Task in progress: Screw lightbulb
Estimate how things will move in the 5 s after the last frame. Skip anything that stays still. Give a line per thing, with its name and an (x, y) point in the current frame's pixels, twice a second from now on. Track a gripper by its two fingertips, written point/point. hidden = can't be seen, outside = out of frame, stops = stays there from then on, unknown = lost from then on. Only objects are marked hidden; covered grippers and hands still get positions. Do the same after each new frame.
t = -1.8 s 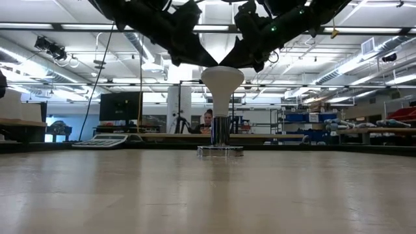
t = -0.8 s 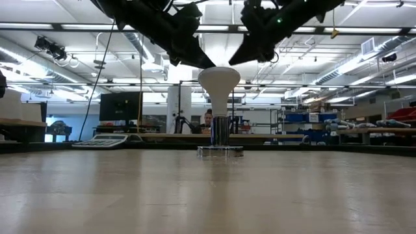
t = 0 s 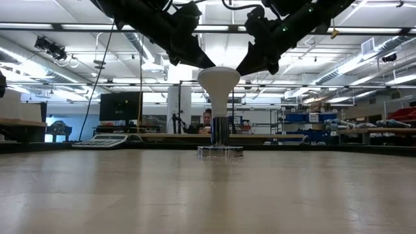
robot's right gripper: (235, 76)/(235, 76) (236, 75)/(236, 75) (236, 69)/(236, 69) (231, 77)/(231, 77) (236, 70)/(236, 70) (231, 69)/(232, 69) (230, 72)/(230, 73) (234, 72)/(234, 72) (232, 65)/(232, 65) (231, 72)/(231, 72) (228, 70)/(228, 71)

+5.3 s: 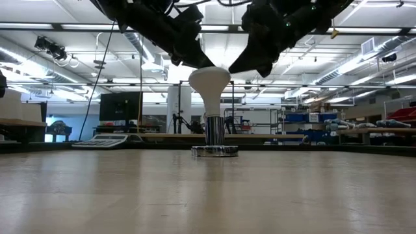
robot's right gripper: (231, 70)/(231, 70) (230, 69)/(230, 69) (228, 73)/(228, 73) (228, 68)/(228, 68) (228, 70)/(228, 70) (228, 69)/(228, 70) (228, 69)/(228, 69) (224, 75)/(224, 75) (223, 70)/(223, 70) (227, 72)/(227, 73) (223, 70)/(223, 71)

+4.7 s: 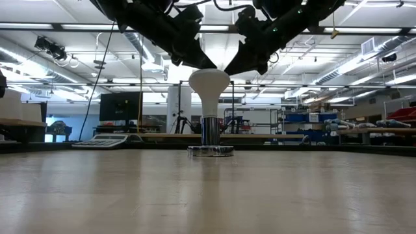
robot's left gripper: (216, 70)/(216, 70) (216, 69)/(216, 69) (216, 70)/(216, 70) (215, 71)/(215, 71) (215, 71)/(215, 71) (212, 75)/(212, 75) stops
robot's right gripper: (225, 75)/(225, 75) (222, 68)/(222, 68) (229, 75)/(229, 75) (227, 75)/(228, 75) (228, 69)/(228, 70) (234, 77)/(234, 77) (230, 78)/(230, 79) (226, 70)/(226, 71) (233, 80)/(233, 80) (229, 79)/(229, 79) (224, 68)/(224, 68)

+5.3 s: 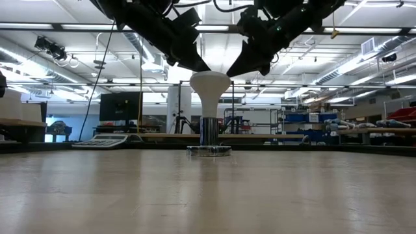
robot's right gripper: (229, 76)/(229, 76) (229, 77)/(229, 78) (225, 65)/(225, 65) (229, 77)/(230, 77) (225, 75)/(225, 76) (228, 74)/(228, 74) (226, 77)/(226, 78) (223, 68)/(223, 68) (228, 77)/(228, 77) (225, 78)/(225, 78) (222, 67)/(222, 67)

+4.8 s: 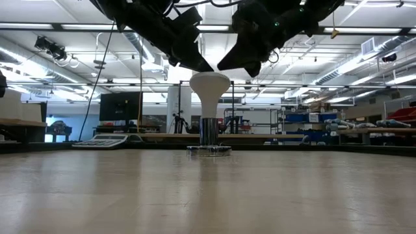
robot's right gripper: (220, 68)/(220, 68) (230, 79)/(230, 79) (228, 75)/(228, 76) (229, 70)/(229, 70) (229, 82)/(229, 83) (226, 78)/(226, 79) (228, 82)/(228, 82) (226, 79)/(226, 79) (223, 75)/(223, 76) (226, 73)/(226, 74) (225, 78)/(225, 79)

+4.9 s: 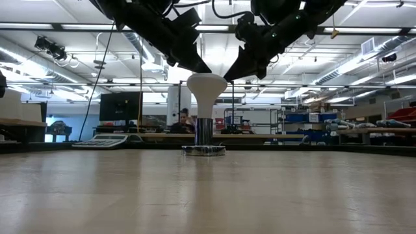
robot's right gripper: (225, 79)/(226, 79) (220, 69)/(220, 70) (229, 78)/(229, 78) (225, 78)/(225, 79) (220, 63)/(220, 64) (227, 73)/(227, 74) (228, 73)/(228, 74) (227, 77)/(227, 77) (227, 78)/(227, 78) (219, 79)/(219, 79) (218, 67)/(218, 68)

